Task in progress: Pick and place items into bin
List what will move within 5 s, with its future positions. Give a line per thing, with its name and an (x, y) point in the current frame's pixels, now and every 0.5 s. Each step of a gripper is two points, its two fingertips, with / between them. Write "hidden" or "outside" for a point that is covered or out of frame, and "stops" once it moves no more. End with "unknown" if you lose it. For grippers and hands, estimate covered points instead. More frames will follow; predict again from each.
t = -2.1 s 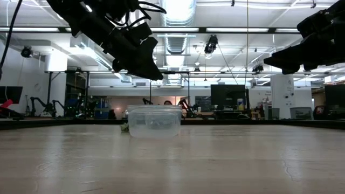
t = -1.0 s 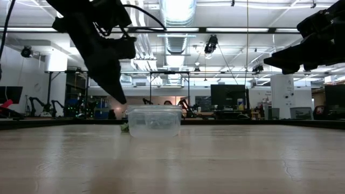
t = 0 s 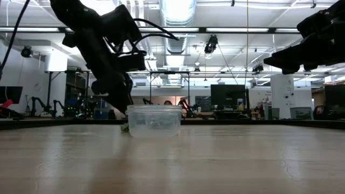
small green wrapped item: (126, 128) (126, 128) (119, 126) (139, 96) (161, 88) (162, 88) (163, 105) (164, 121) (164, 124) stops
robot's left gripper: (138, 110)/(138, 112) (134, 127)/(133, 130) (125, 125)/(125, 125) (142, 95)/(142, 95) (165, 82)/(165, 82) (166, 83)/(166, 83) (164, 84)/(168, 83) (164, 75)/(167, 76) (167, 81)/(166, 79) (162, 72)/(160, 69) (134, 56)/(130, 52)

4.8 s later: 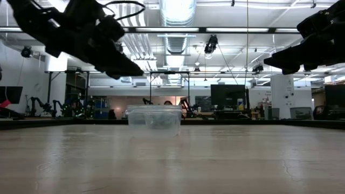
robot's left gripper: (145, 67)/(142, 64) (118, 48)/(113, 44) (103, 42)/(98, 36) (96, 42)/(90, 37) (85, 42)/(78, 37) (86, 52)/(80, 48) (88, 61)/(82, 58) (88, 67)/(83, 64) stops

